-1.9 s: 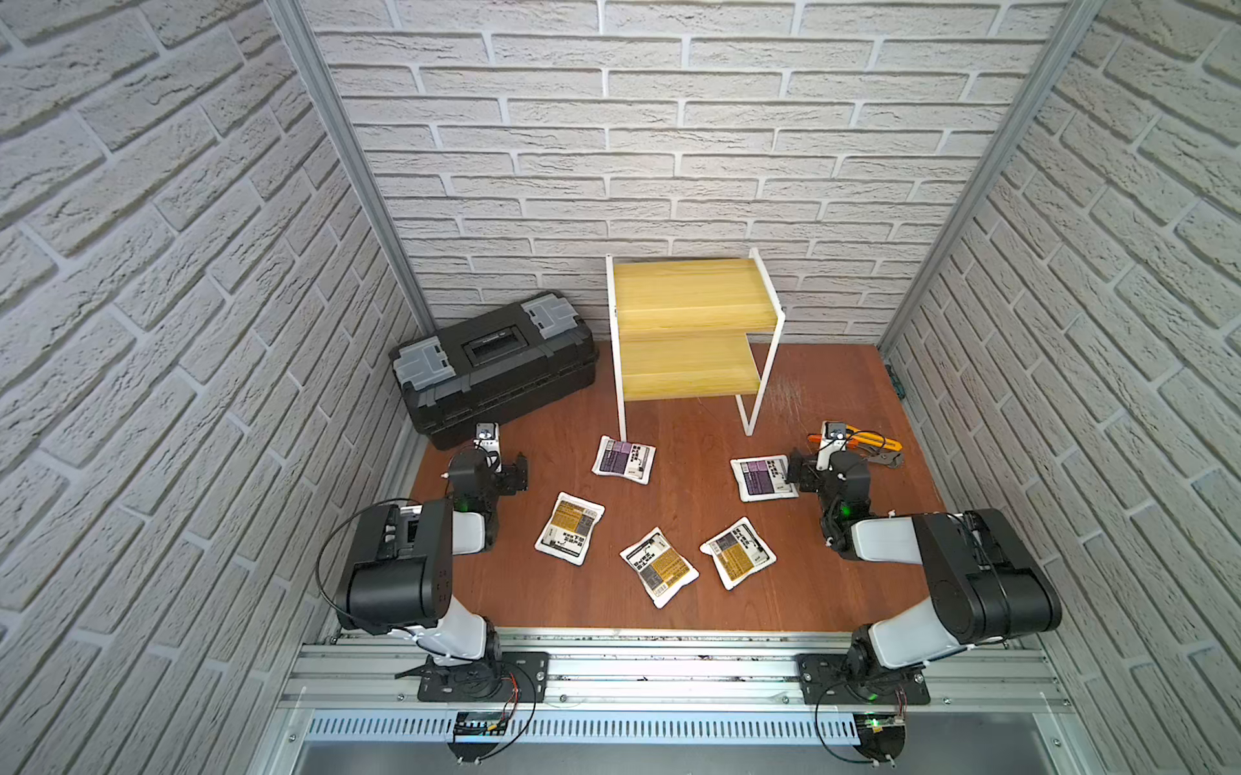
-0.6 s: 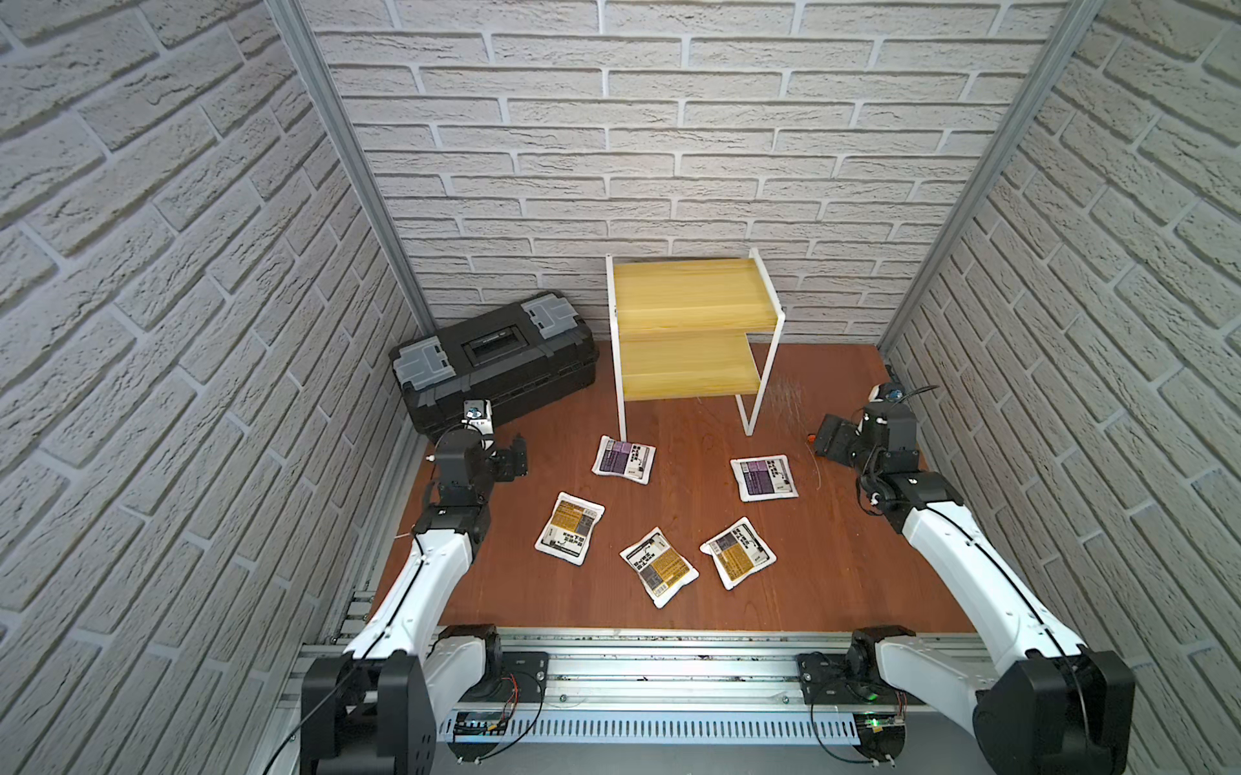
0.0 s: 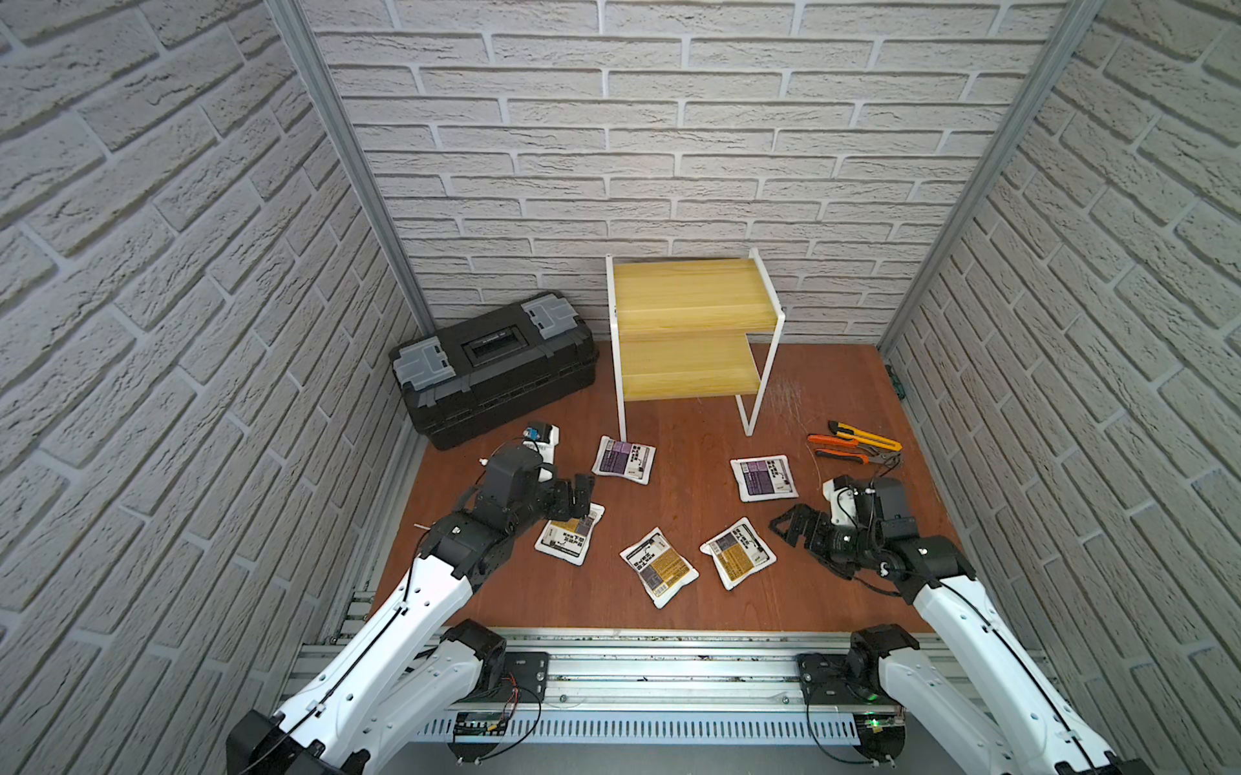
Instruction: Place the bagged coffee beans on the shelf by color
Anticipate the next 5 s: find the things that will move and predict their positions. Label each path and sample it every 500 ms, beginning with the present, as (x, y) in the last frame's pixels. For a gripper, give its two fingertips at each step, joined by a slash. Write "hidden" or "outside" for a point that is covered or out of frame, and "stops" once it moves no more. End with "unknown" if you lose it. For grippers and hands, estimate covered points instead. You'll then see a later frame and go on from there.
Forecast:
yellow coffee bag: (737, 552) (737, 552) (729, 548) (716, 544) (716, 544) (717, 544) (717, 544) (717, 544) (719, 544) (720, 543) (722, 528)
robot's left gripper: (546, 475)/(594, 480) (603, 491)/(649, 506) (606, 488)/(653, 501) (615, 494)/(660, 509) (649, 497)/(691, 520) (649, 507)/(688, 535) (651, 507)/(688, 536) (652, 507)/(688, 536) (652, 508)/(689, 536) (654, 504)/(692, 532) (651, 471)/(697, 495)
robot's right gripper: (770, 527)/(806, 550) (749, 572)/(783, 602) (724, 521)/(753, 554) (713, 497)/(743, 526) (733, 539)/(765, 569) (729, 538)/(760, 567) (724, 528)/(751, 557) (725, 539)/(743, 560) (728, 548)/(737, 560) (737, 559)/(739, 562) (745, 556)/(747, 558)

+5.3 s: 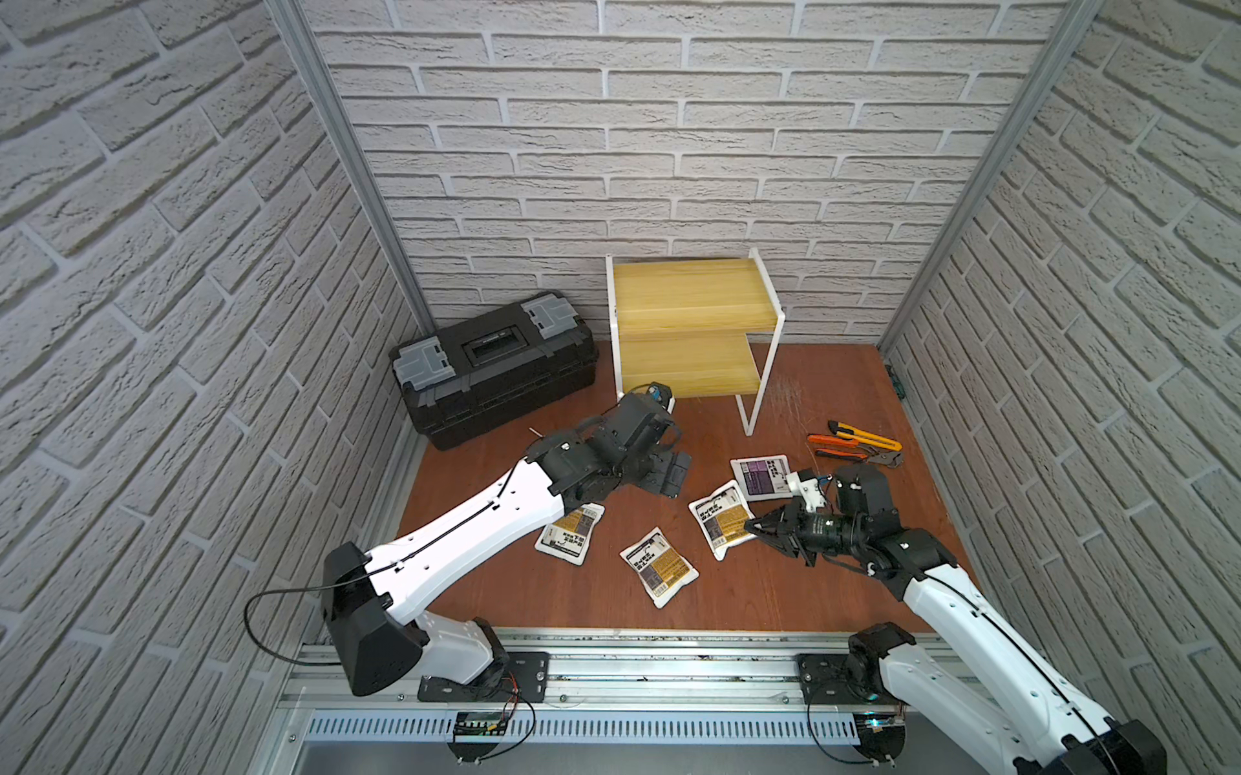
yellow coffee bag: (723, 519) (722, 465) (715, 410) (693, 355) (672, 323) (650, 291) stops
robot's left gripper: (633, 445)/(683, 464) (589, 393)/(645, 399) (542, 356)/(599, 350) (519, 331)/(570, 314) (517, 328)/(563, 307) (520, 329)/(565, 308) (520, 328)/(565, 307) (521, 329)/(566, 309) (528, 331)/(572, 312) (541, 339)/(585, 322) (544, 347)/(589, 330)
robot's right gripper: (746, 526)/(747, 528) (747, 475)/(748, 477) (744, 421)/(745, 424) (716, 348)/(717, 351) (698, 287)/(699, 290) (668, 289)/(669, 292) (659, 291)/(661, 297) (658, 276)/(671, 306) (669, 274)/(690, 299) (658, 269)/(678, 290) (649, 264)/(668, 285)

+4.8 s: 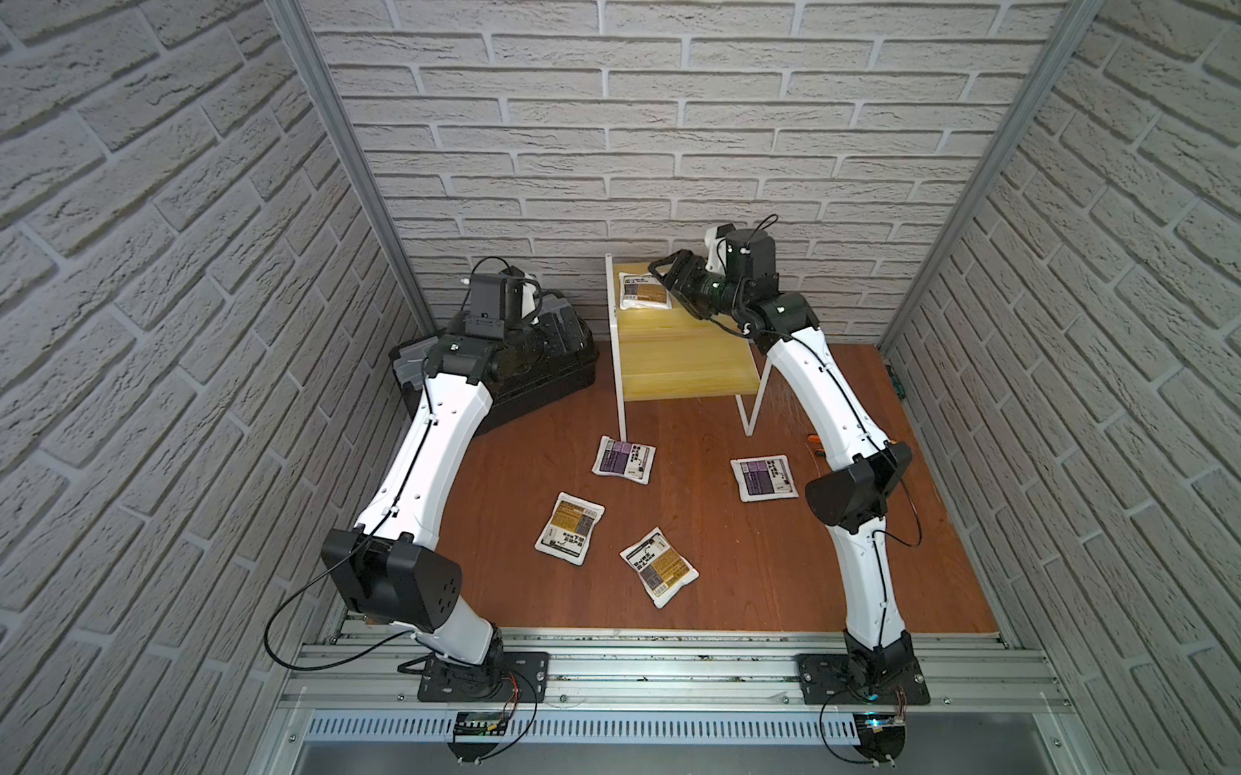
robot's left gripper: (544, 344)/(588, 327) (545, 350)/(589, 333) (545, 349)/(589, 333) (545, 349)/(589, 333) (545, 349)/(589, 333) (545, 350)/(589, 334) (544, 350)/(589, 334) (533, 379)/(579, 365) (565, 476)/(615, 472) (584, 521)/(634, 534) (591, 533)/(637, 553)
robot's right gripper: (652, 266)/(672, 287) (648, 263)/(667, 284) (654, 265)/(674, 285) (658, 269)/(679, 289) (651, 271)/(672, 290) (648, 270)/(667, 290) (652, 272)/(673, 292) (714, 283)/(736, 300) (715, 453)/(741, 465) (702, 541)/(728, 552) (698, 570)/(724, 582)

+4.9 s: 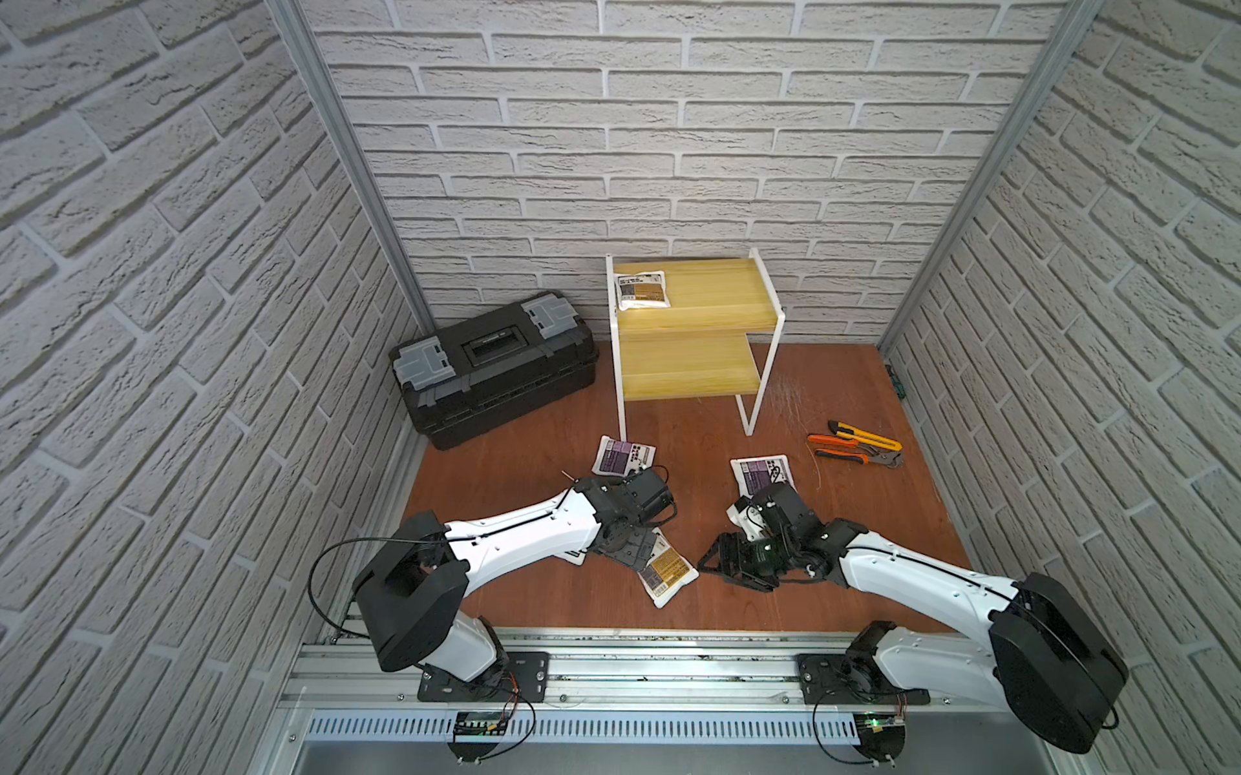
yellow coffee bag: (659, 566) (661, 568) (663, 568) (663, 568) (663, 568) (668, 560) (668, 526) (667, 458) (685, 361) (711, 297) (702, 285)
robot's left gripper: (590, 533)/(637, 553) (591, 536)/(635, 556) (590, 538)/(634, 557) (591, 538)/(635, 557) (591, 538)/(635, 558) (599, 496)/(648, 504) (570, 446)/(623, 442) (563, 405)/(614, 393) (584, 337)/(631, 321) (585, 296)/(629, 278) (590, 308)/(633, 291)
robot's right gripper: (698, 569)/(724, 580) (690, 567)/(715, 580) (680, 563)/(702, 576) (672, 563)/(687, 574) (677, 569)/(681, 572) (687, 569)/(689, 571) (691, 528)/(692, 529) (689, 466)/(691, 467) (706, 359)/(707, 361) (727, 300)/(728, 302) (715, 280)/(716, 282)

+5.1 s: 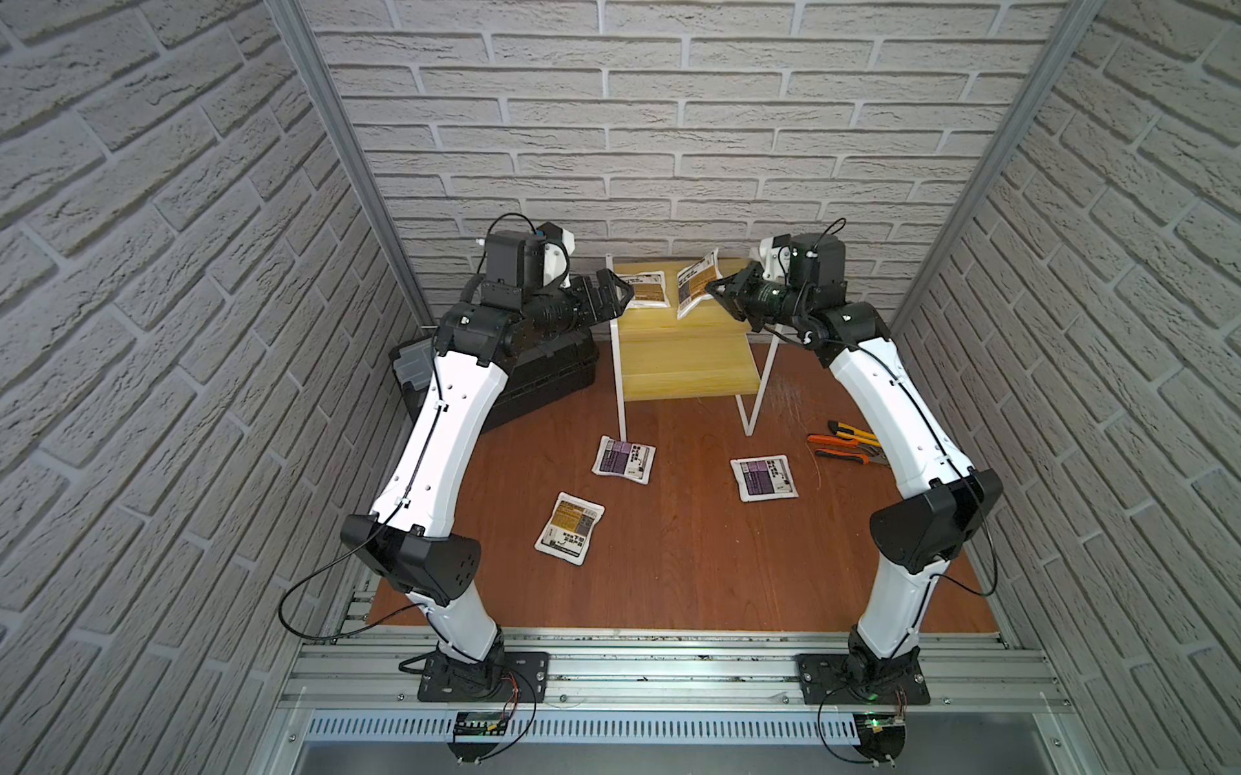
robot's left gripper: (590, 307)/(633, 291) (590, 310)/(633, 294) (590, 313)/(633, 297) (590, 315)/(633, 299) (591, 318)/(634, 303) (591, 320)/(634, 304) (590, 322)/(633, 306) (567, 341)/(613, 327) (523, 421)/(572, 403) (525, 494)/(571, 474) (542, 501)/(586, 484)
robot's right gripper: (710, 285)/(711, 287) (702, 286)/(706, 291) (699, 285)/(708, 298) (705, 278)/(724, 298) (712, 283)/(732, 302) (687, 292)/(708, 310) (684, 290)/(704, 307) (693, 301)/(714, 319) (699, 347)/(721, 360) (687, 462)/(712, 467) (700, 491)/(727, 496)

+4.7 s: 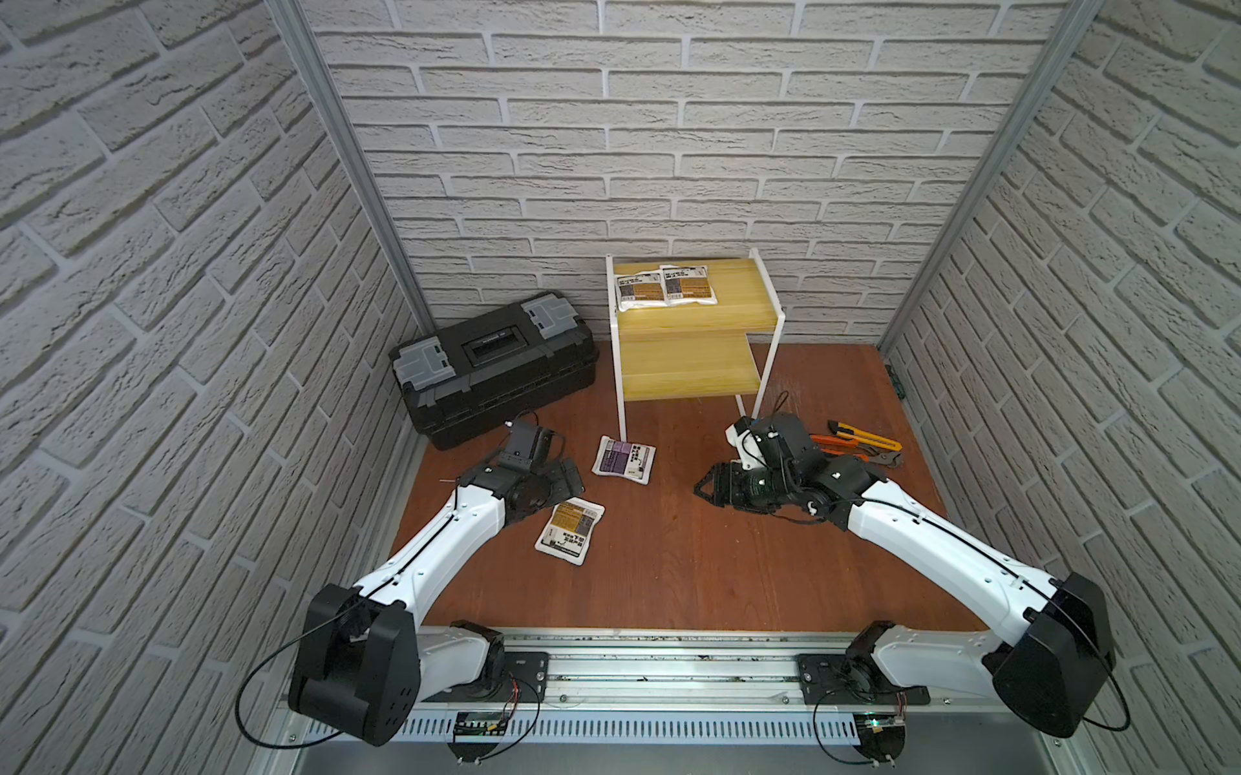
yellow coffee bag: (570, 527) (571, 530) (573, 531) (576, 531) (576, 531) (592, 531) (612, 530) stops
robot's left gripper: (534, 501)/(578, 481) (550, 507)/(592, 492) (618, 504)/(660, 503) (576, 494)/(623, 485) (529, 535)/(570, 509) (557, 525)/(596, 503) (613, 490)/(654, 481) (573, 494)/(620, 486) (539, 532)/(587, 523) stops
robot's right gripper: (695, 489)/(721, 495) (703, 489)/(729, 494) (709, 489)/(737, 495) (703, 495)/(730, 502) (702, 496)/(729, 501) (704, 495)/(732, 501) (710, 504)/(738, 510) (701, 514)/(729, 521) (673, 525)/(697, 534) (644, 526)/(666, 535) (629, 529)/(645, 538)

